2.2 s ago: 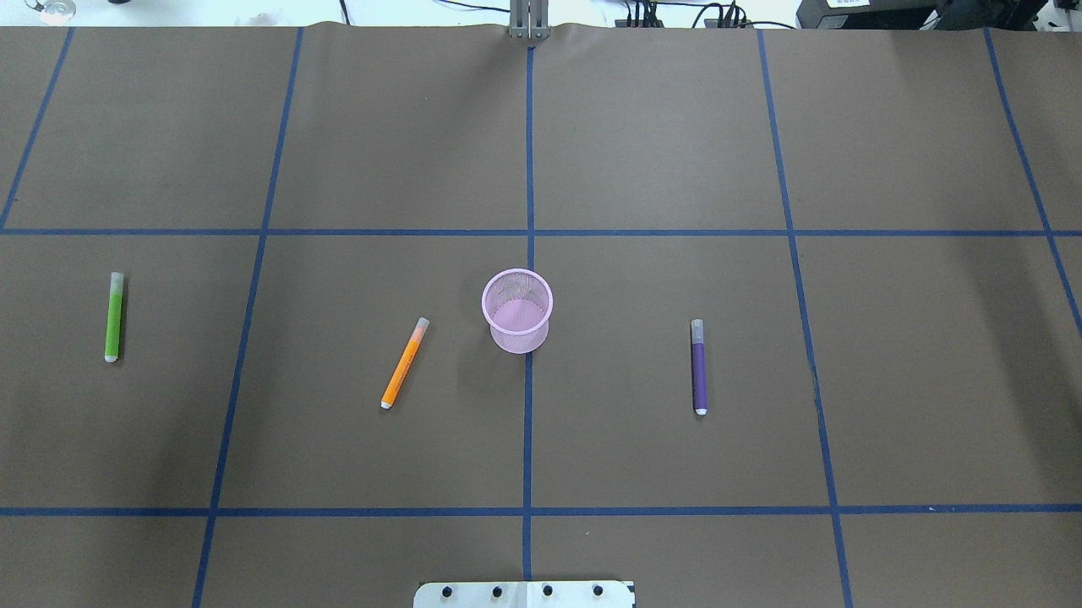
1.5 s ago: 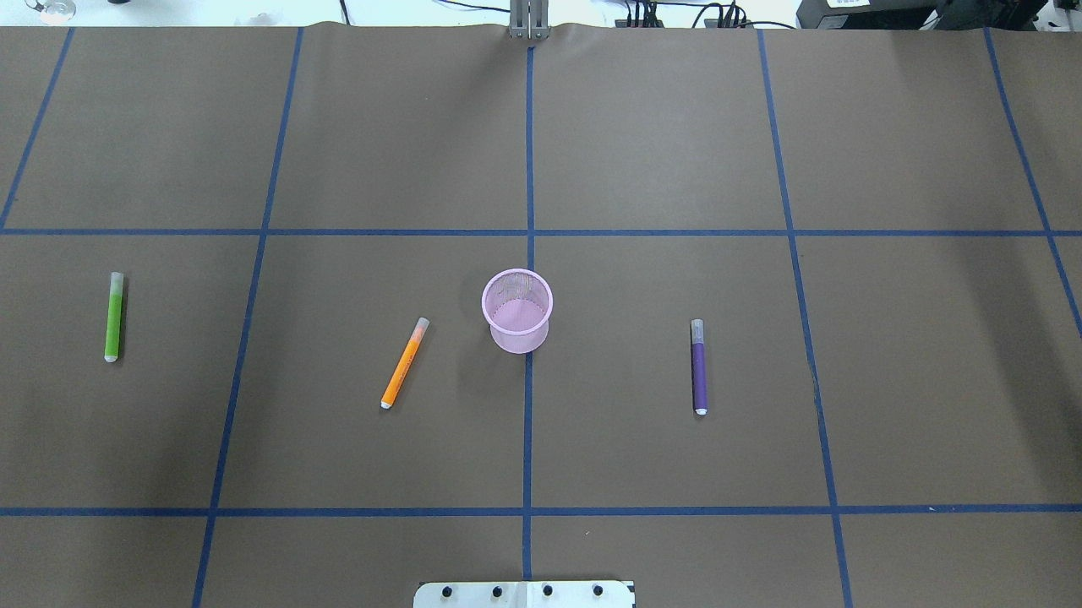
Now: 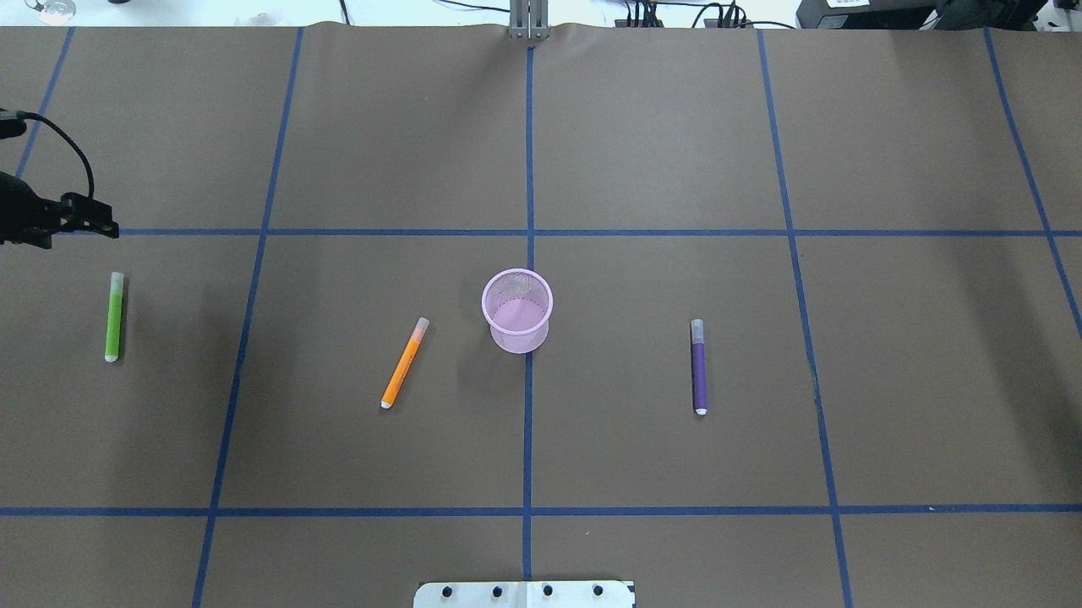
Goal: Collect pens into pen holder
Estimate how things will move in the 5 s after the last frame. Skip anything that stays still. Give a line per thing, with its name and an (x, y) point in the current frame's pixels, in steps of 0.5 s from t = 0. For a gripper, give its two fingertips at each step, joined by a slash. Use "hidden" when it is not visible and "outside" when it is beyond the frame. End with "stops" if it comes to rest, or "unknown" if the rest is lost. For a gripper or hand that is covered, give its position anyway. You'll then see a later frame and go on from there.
green pen: (113, 317) (113, 317) (113, 317) (113, 317) (113, 317) (131, 268) (190, 180) (264, 87) (311, 95) stops
robot's left gripper: (55, 243)/(117, 234) (87, 280)/(148, 273) (96, 288)/(149, 283) (104, 292)/(140, 288) (116, 292)/(129, 290) (131, 254)/(142, 253) (189, 120)/(200, 120) (269, 45)/(280, 45) (314, 52)/(326, 53) stops

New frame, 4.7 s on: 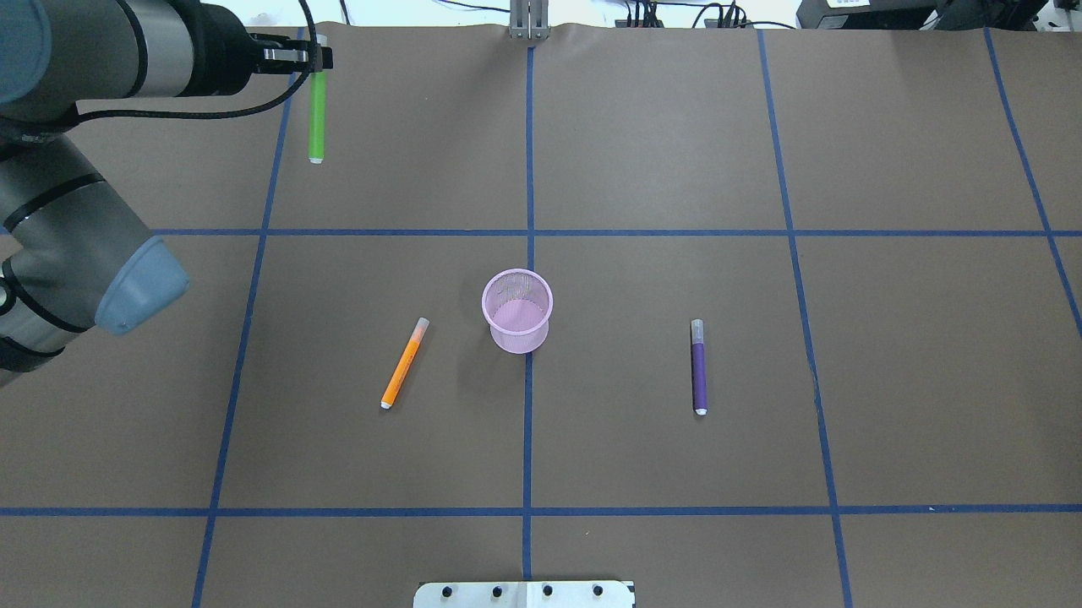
green pen: (318, 100) (318, 100) (316, 101) (315, 102) (315, 103) (325, 109) (344, 119) (395, 157) (500, 243) (524, 262) (523, 273)
robot's left gripper: (318, 57)/(330, 58) (318, 58)/(329, 59) (316, 60)/(327, 61) (314, 62)/(326, 63) (314, 62)/(325, 63) (314, 61)/(326, 62) (343, 74)/(354, 76) (437, 146)/(447, 149) (504, 203)/(513, 206) (527, 223)/(536, 225) (523, 230)/(532, 232)

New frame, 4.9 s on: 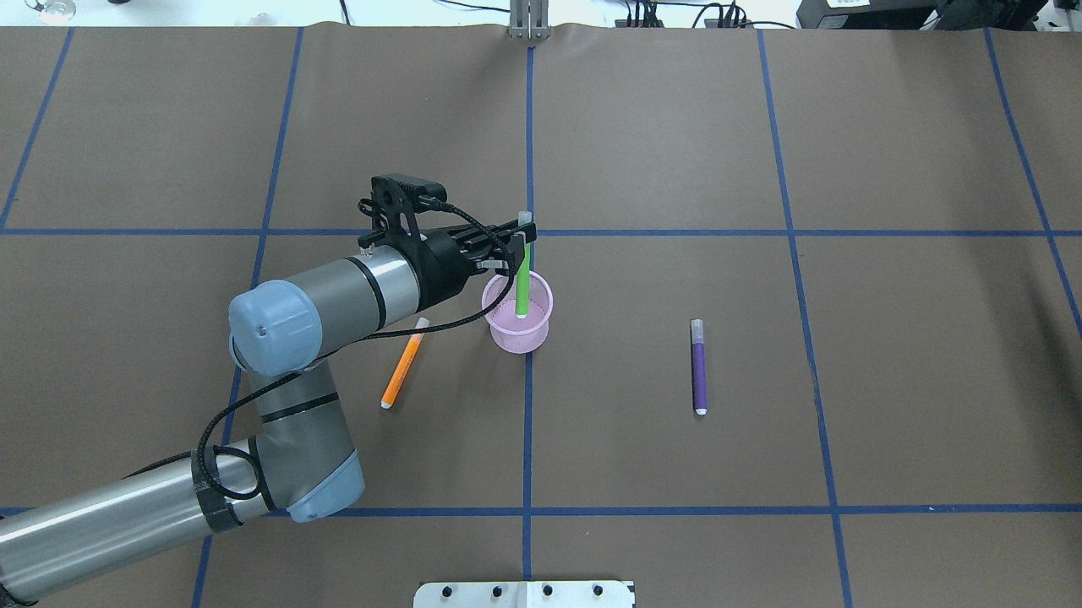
green pen: (522, 265) (524, 293) stops
orange pen: (404, 363) (404, 363) (404, 363) (404, 363) (404, 363) (404, 363) (405, 363) (406, 364) (407, 365) (406, 353) (357, 253)
yellow pen: hidden hidden hidden (984, 107) (904, 109) (799, 127) (745, 141) (717, 145) (690, 150) (679, 146) (595, 167)
robot's left gripper: (524, 228)/(533, 231) (521, 231)/(532, 233) (493, 226)/(542, 239) (426, 220)/(485, 227) (367, 258)/(430, 263) (376, 322)/(435, 332) (389, 334)/(441, 345) (404, 341)/(437, 348) (408, 343)/(428, 348) (408, 320)/(419, 323) (361, 229)/(373, 231)
robot's right gripper: outside outside (1048, 131)/(1057, 128) (956, 97)/(966, 94) (879, 98)/(889, 94) (757, 128)/(767, 125) (684, 138)/(694, 135) (675, 141)/(685, 138) (674, 142)/(685, 139) (658, 135)/(668, 133) (579, 162)/(590, 158)

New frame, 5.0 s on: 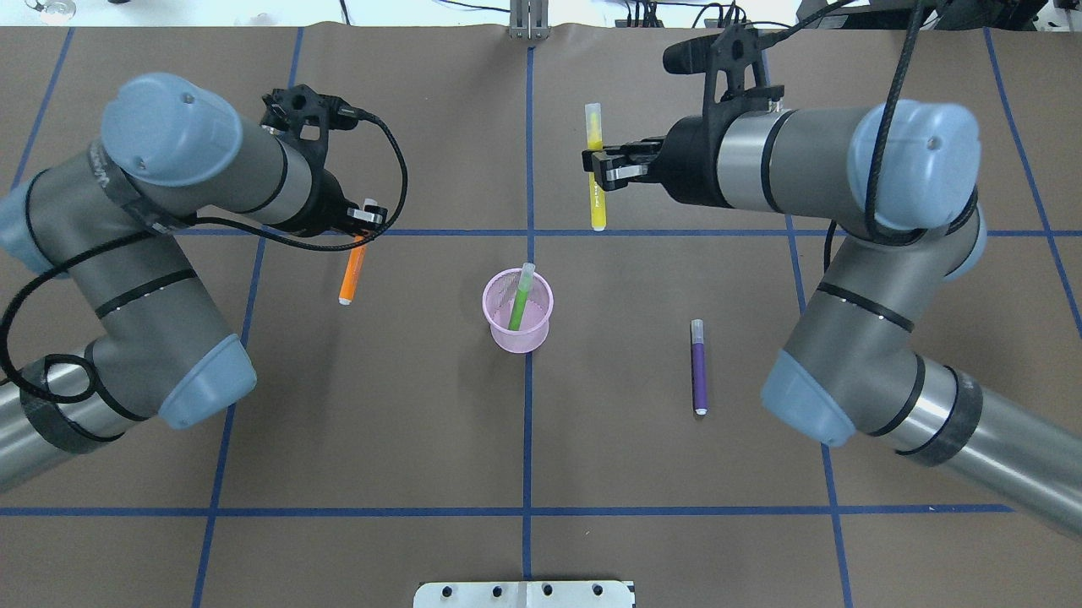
orange pen: (357, 253) (337, 202) (328, 186) (326, 185) (346, 167) (375, 139) (440, 167) (486, 193) (493, 213) (501, 237) (509, 269)
yellow pen: (595, 167) (520, 205) (505, 249) (513, 286) (517, 297) stops
robot's left gripper: (361, 229)/(373, 231) (337, 171)/(349, 173) (330, 162)/(342, 164) (329, 163)/(341, 165) (345, 141)/(357, 143) (394, 113)/(405, 114) (475, 156)/(484, 157) (489, 172)/(497, 173) (490, 185)/(498, 186) (501, 212)/(510, 213) (509, 246)/(517, 248)
robot's right gripper: (579, 162)/(590, 158) (499, 206)/(511, 202) (493, 243)/(505, 239) (480, 276)/(522, 261) (490, 251)/(556, 233) (594, 249)/(663, 247) (640, 276)/(707, 280) (658, 305)/(723, 307) (665, 323)/(728, 324) (661, 326)/(722, 328) (659, 328)/(719, 330)

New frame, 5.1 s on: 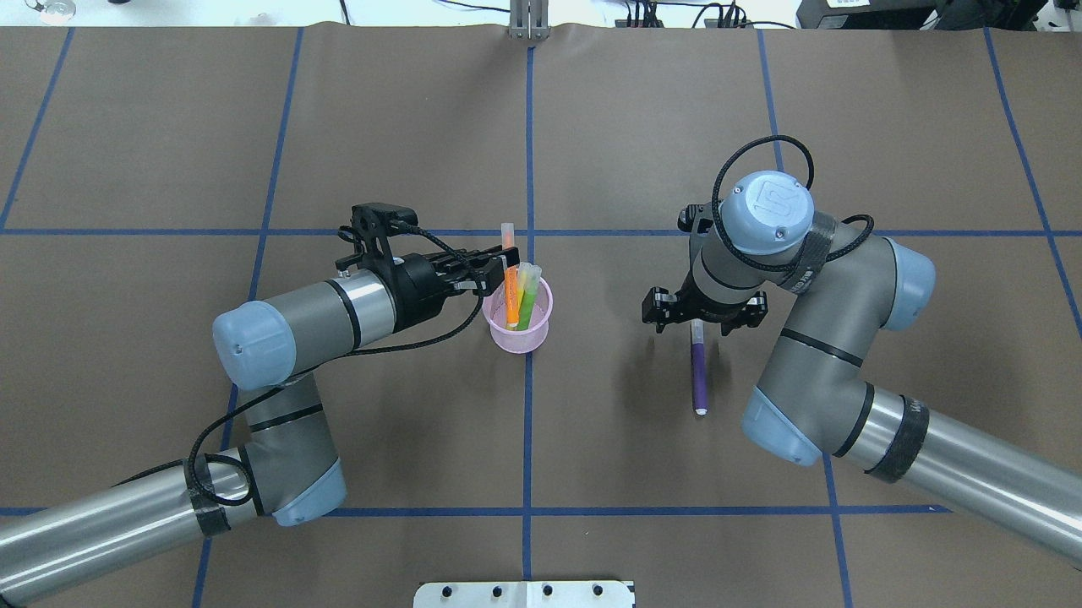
robot's left gripper: (511, 251)/(519, 252) (502, 244)/(537, 252) (456, 182)/(499, 182) (401, 128)/(444, 120) (395, 126)/(438, 118) (391, 130)/(434, 121) (386, 134)/(429, 126) stops
robot's right gripper: (659, 328)/(719, 330) (661, 328)/(717, 330) (664, 329)/(715, 331) (669, 338)/(718, 340) (675, 341)/(719, 343) (679, 343)/(719, 345) (683, 346)/(715, 348) (685, 348)/(710, 349) (684, 348)/(710, 350) (684, 350)/(709, 351) (688, 349)/(700, 349)

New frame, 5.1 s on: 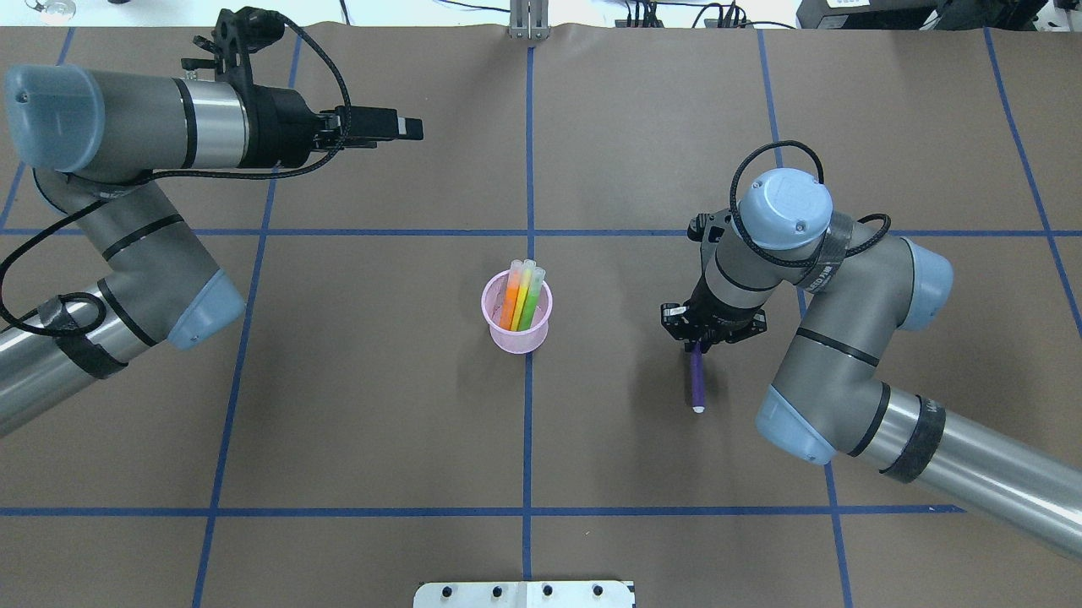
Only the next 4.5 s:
purple pen: (697, 363) (687, 284) (630, 191) (569, 204) (542, 237) (523, 260) (509, 277) (503, 293) (497, 303) (497, 304)
robot's left gripper: (379, 138)/(422, 130) (342, 123)/(383, 114) (185, 105)/(229, 104) (18, 151)/(74, 160) outside outside outside outside outside outside
robot's right gripper: (687, 345)/(698, 346) (679, 269)/(692, 270) (615, 166)/(628, 167) (560, 179)/(573, 179) (528, 226)/(541, 224) (506, 237)/(519, 235) (497, 255)/(510, 253) (489, 262)/(515, 257) (479, 249)/(548, 235) (653, 175)/(730, 172)

